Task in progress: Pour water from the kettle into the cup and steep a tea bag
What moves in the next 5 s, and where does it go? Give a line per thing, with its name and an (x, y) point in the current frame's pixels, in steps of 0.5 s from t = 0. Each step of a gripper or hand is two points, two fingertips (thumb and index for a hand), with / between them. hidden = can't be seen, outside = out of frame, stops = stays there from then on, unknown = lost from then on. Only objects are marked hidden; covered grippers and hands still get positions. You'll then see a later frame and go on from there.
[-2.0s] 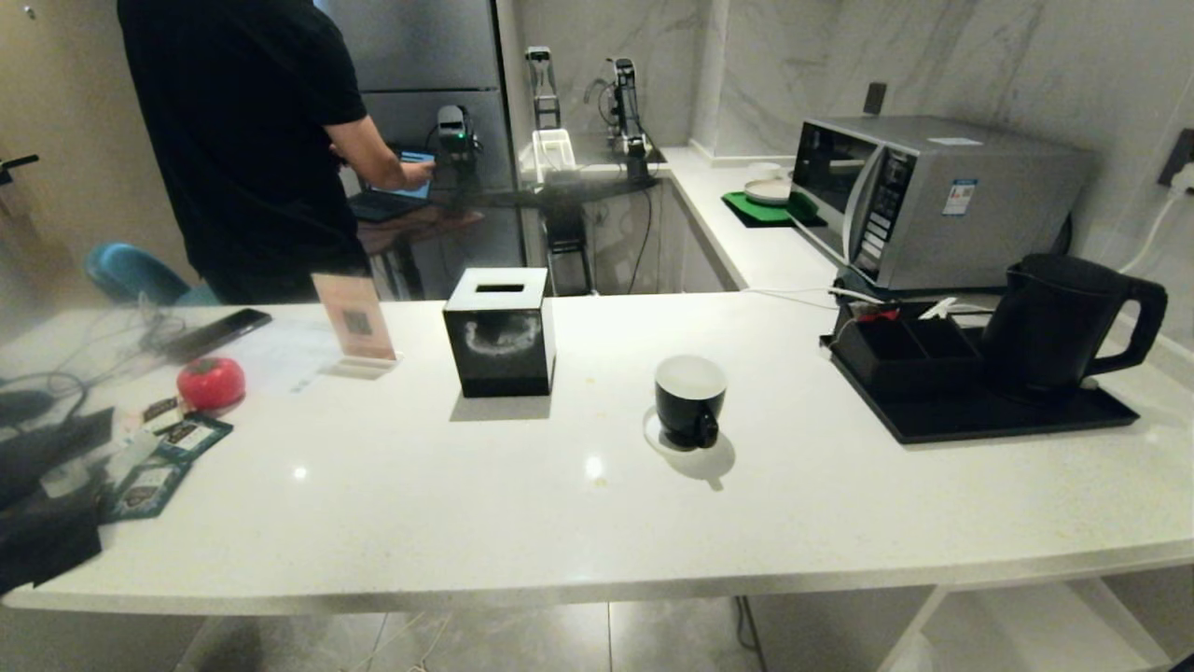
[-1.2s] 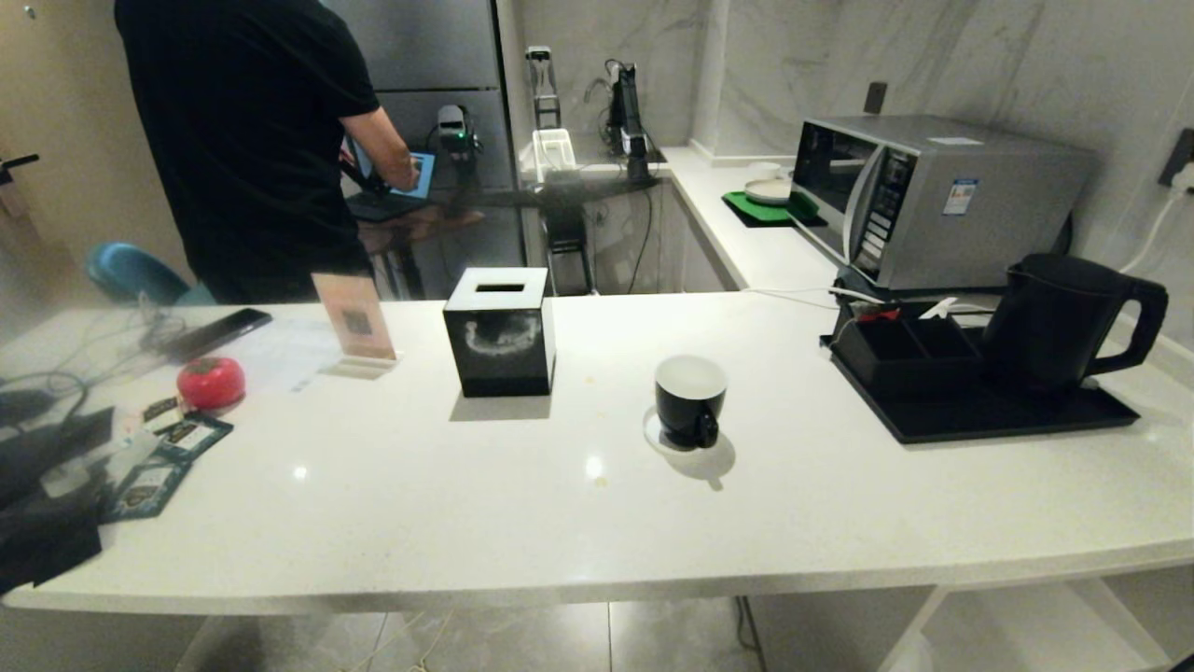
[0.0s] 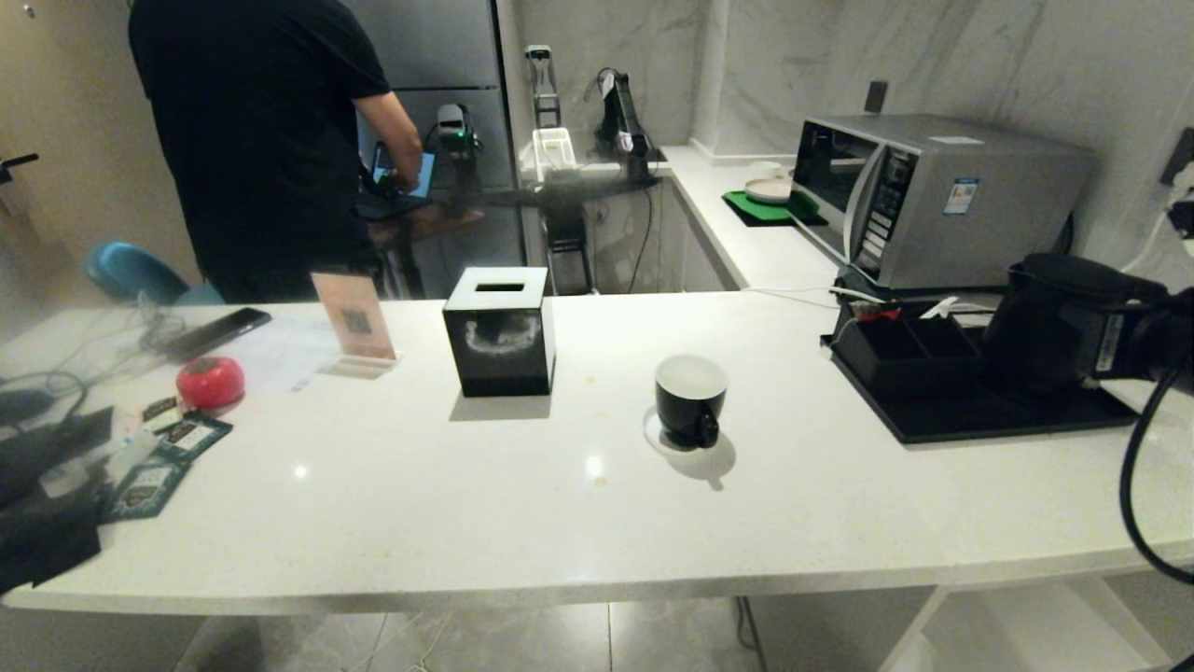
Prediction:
hand on the right: (399, 181)/(409, 192) (403, 185)/(412, 196) (406, 189)/(415, 202) (409, 192)/(417, 206) (411, 195)/(419, 210) (415, 198)/(424, 213) (416, 199)/(425, 214) (414, 198)/(424, 213) (406, 185)/(417, 196) (405, 160)/(416, 172) (410, 144)/(423, 144)
robot's right gripper: (1066, 293)/(1069, 293) (1007, 280)/(1010, 280) (962, 266)/(976, 266) (915, 282)/(972, 280) (894, 293)/(964, 289) (876, 294)/(948, 289) (864, 296)/(935, 293) (858, 302)/(928, 299) stops

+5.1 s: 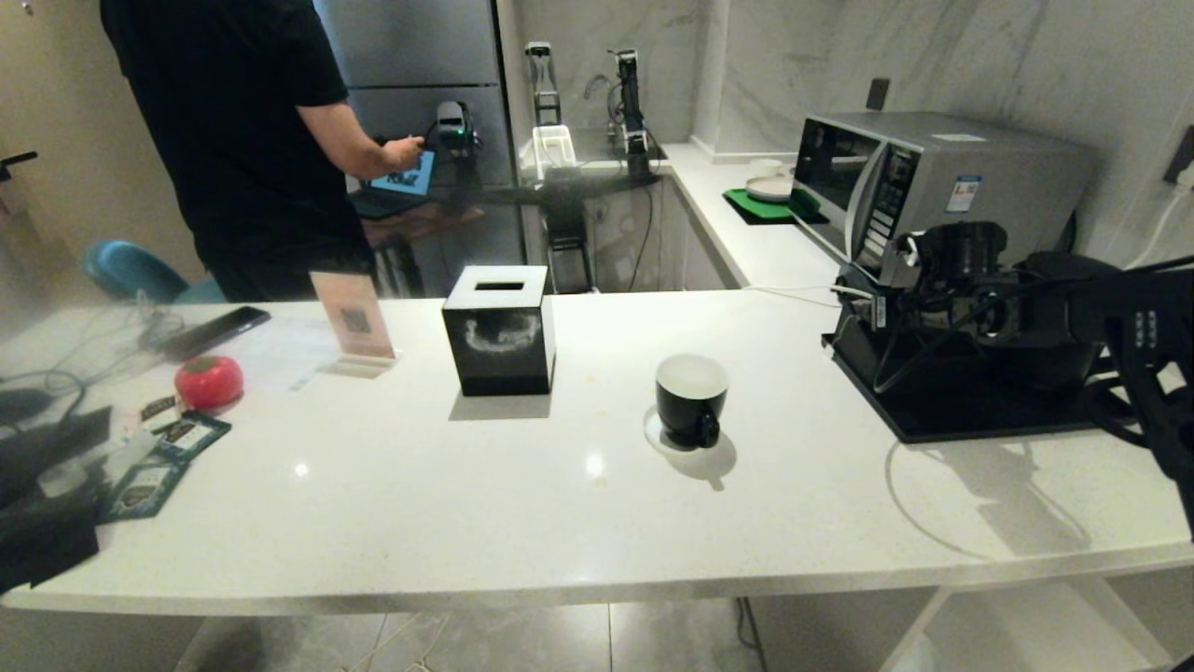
hand on the right: (410, 142)/(424, 140) (410, 131)/(430, 135) (412, 117)/(433, 123) (415, 115)/(436, 121) (417, 118)/(439, 123) (418, 118)/(440, 123) (418, 118)/(440, 123) (420, 118)/(442, 123) (420, 118)/(442, 123) (418, 116)/(441, 122) (409, 108)/(430, 111)
robot's right gripper: (865, 300)/(919, 298) (892, 298)/(893, 298) (893, 295)/(895, 295) (897, 286)/(899, 286) (901, 283)/(903, 283) (906, 284)/(908, 284) (913, 291)/(915, 291) (897, 292)/(933, 293) (888, 285)/(947, 288) (888, 272)/(957, 275) (898, 266)/(944, 268)

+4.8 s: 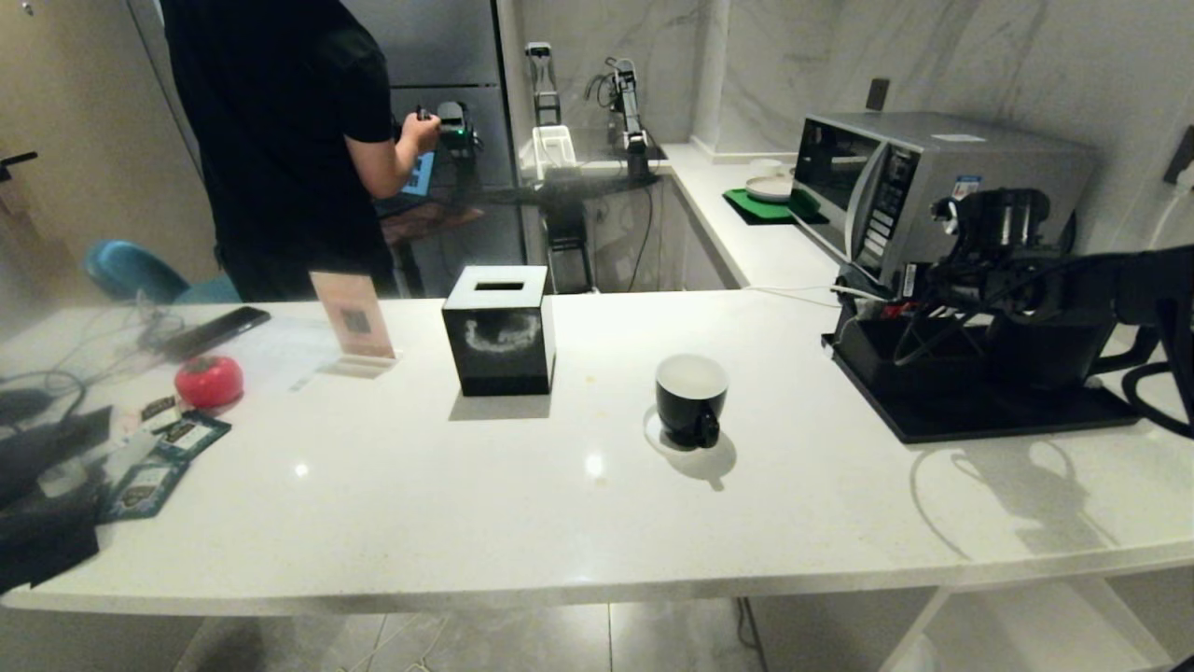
hand on the right: (416, 114)/(438, 119) (399, 98)/(417, 99) (392, 108)/(407, 108) (369, 124)/(381, 124) (356, 152)/(367, 155) (345, 184)/(357, 189) (342, 223)/(354, 229) (340, 264)/(354, 270) (298, 305)/(317, 305) stops
robot's right gripper: (890, 268)/(955, 270) (913, 263)/(915, 263) (900, 265)/(902, 264) (911, 249)/(913, 249) (939, 249)/(941, 249) (1004, 287)/(1006, 287) (1171, 373)/(1174, 373) outside outside outside outside

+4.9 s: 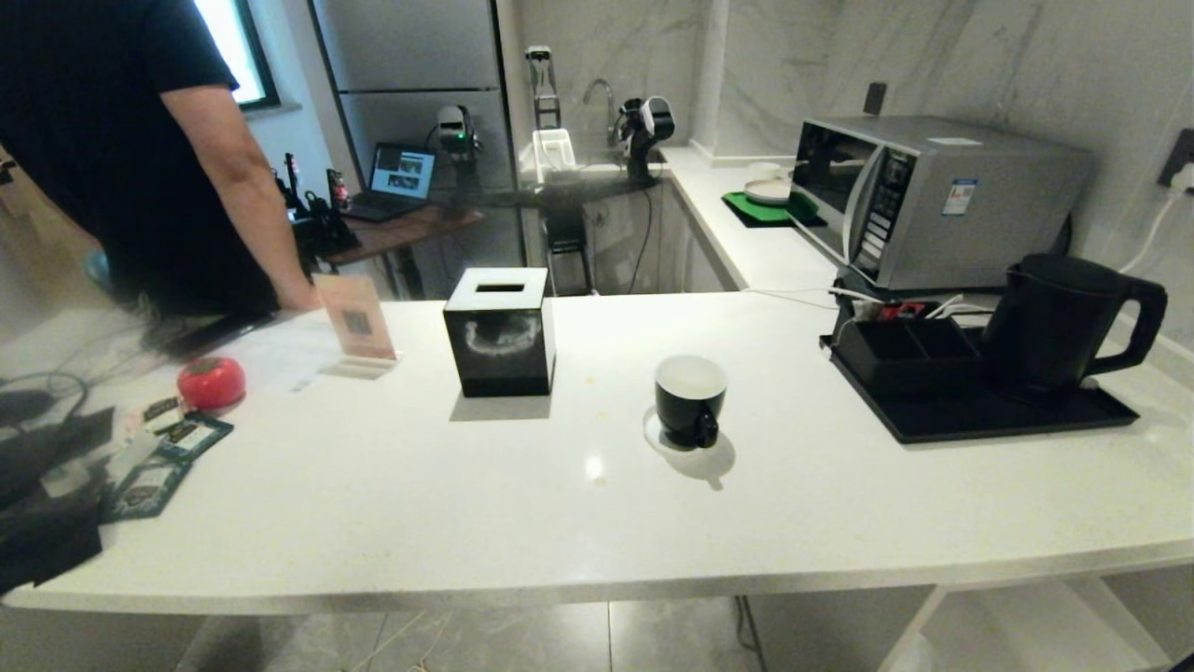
tea bag with green tag: (845, 317) (845, 317) (847, 322) (852, 328) (862, 338) stops
hand on the right: (297, 306)/(315, 308) (297, 306)/(315, 308) (310, 301)/(328, 301) (322, 284)/(339, 284) (329, 247)/(342, 249) (334, 225)/(347, 229) (339, 202)/(352, 209) (338, 190)/(352, 199) (332, 186)/(345, 196) (317, 156)/(332, 168) (347, 148)/(366, 164)
robot's right gripper: outside outside outside outside outside outside outside outside outside (1185, 155)/(1188, 155) (1011, 128)/(1014, 128)

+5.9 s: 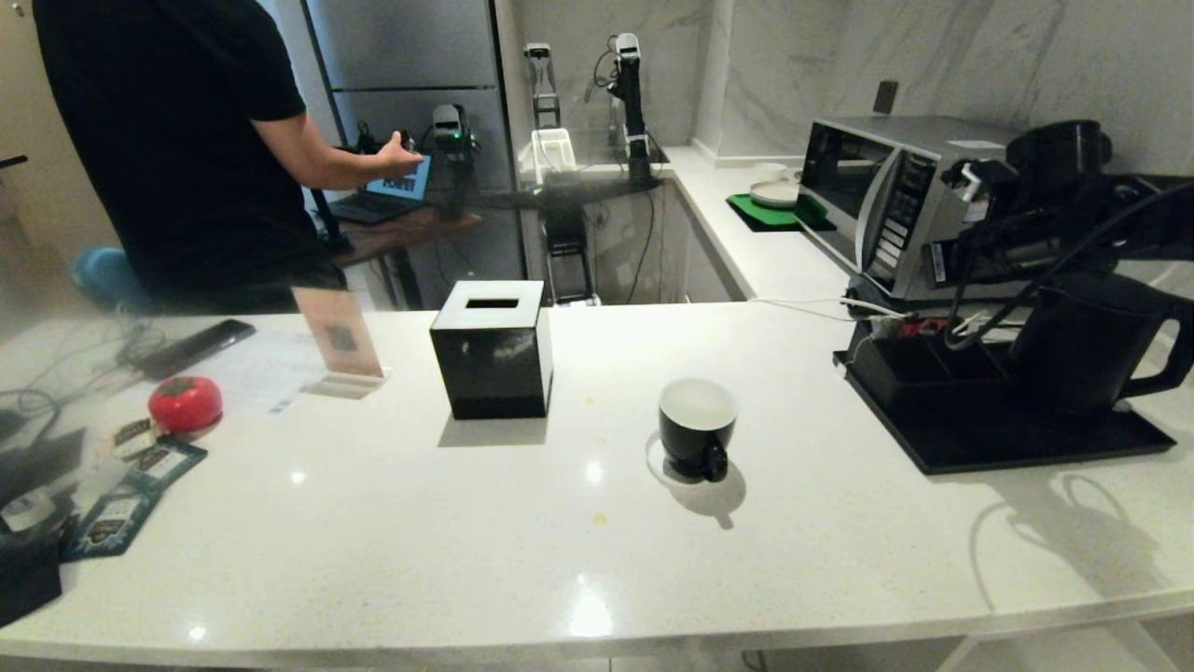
hand on the right: (397, 134)/(424, 157) (428, 159)/(440, 185) (442, 176)/(446, 199) (446, 181)/(448, 203) (448, 179)/(450, 200) (452, 175)/(454, 196) (456, 169)/(460, 189) (457, 165)/(463, 187) (457, 162)/(465, 185) (456, 155)/(466, 179) (463, 155)/(470, 176)
robot's right gripper: (924, 257)/(925, 257) (902, 285)/(921, 282) (879, 301)/(927, 287) (878, 311)/(937, 293) (874, 317)/(937, 297) (870, 316)/(934, 295) (868, 315)/(932, 295) (866, 315)/(930, 295) (869, 315)/(924, 296) (895, 307)/(898, 306) (892, 305)/(894, 304)

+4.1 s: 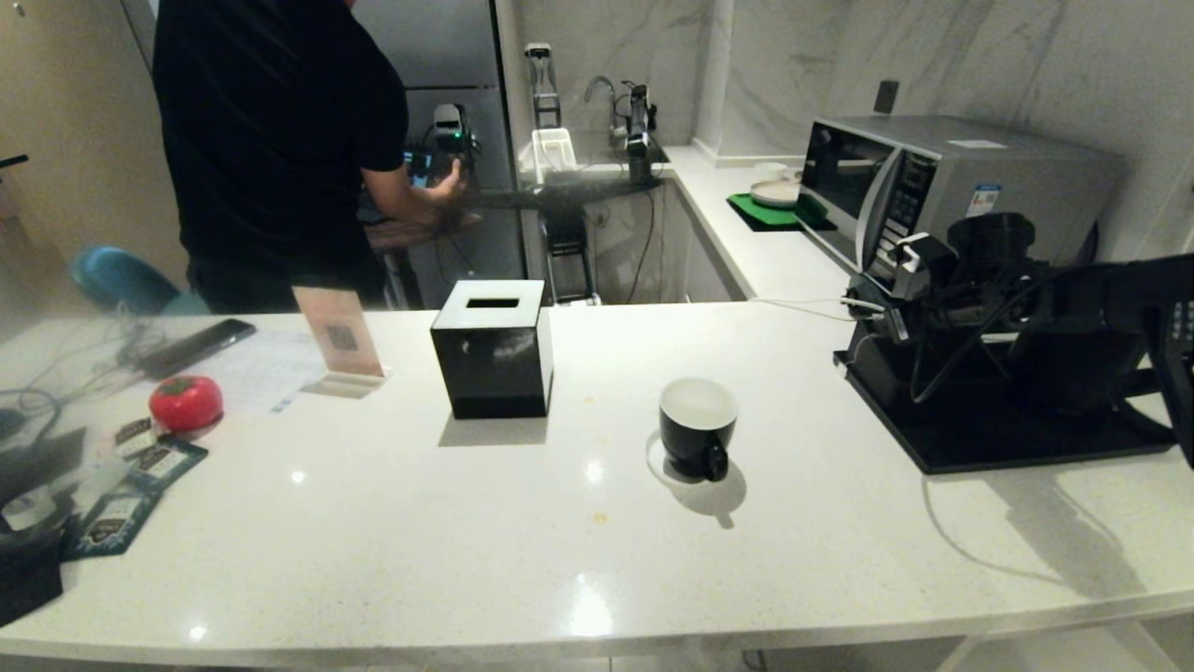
tea bag with green tag: (862, 338) (866, 340) (865, 337) (864, 332) (865, 326) (872, 316) (892, 302) (918, 277) (923, 247) (919, 222) (892, 210)
hand on the right: (457, 161)/(465, 183) (456, 153)/(467, 177) (464, 155)/(470, 175) (462, 155)/(467, 175) (454, 148)/(462, 170) (431, 146)/(448, 159) (416, 152)/(432, 166) (404, 163)/(414, 180) (396, 168)/(407, 181) stops
robot's right gripper: (875, 313)/(918, 298) (895, 307)/(897, 306) (891, 303)/(894, 302) (896, 291)/(899, 290) (901, 285)/(903, 284) (908, 275)/(911, 274) (923, 261)/(925, 260) (931, 234)/(934, 233) (933, 196)/(937, 195) (927, 175)/(930, 174) (913, 161)/(916, 161)

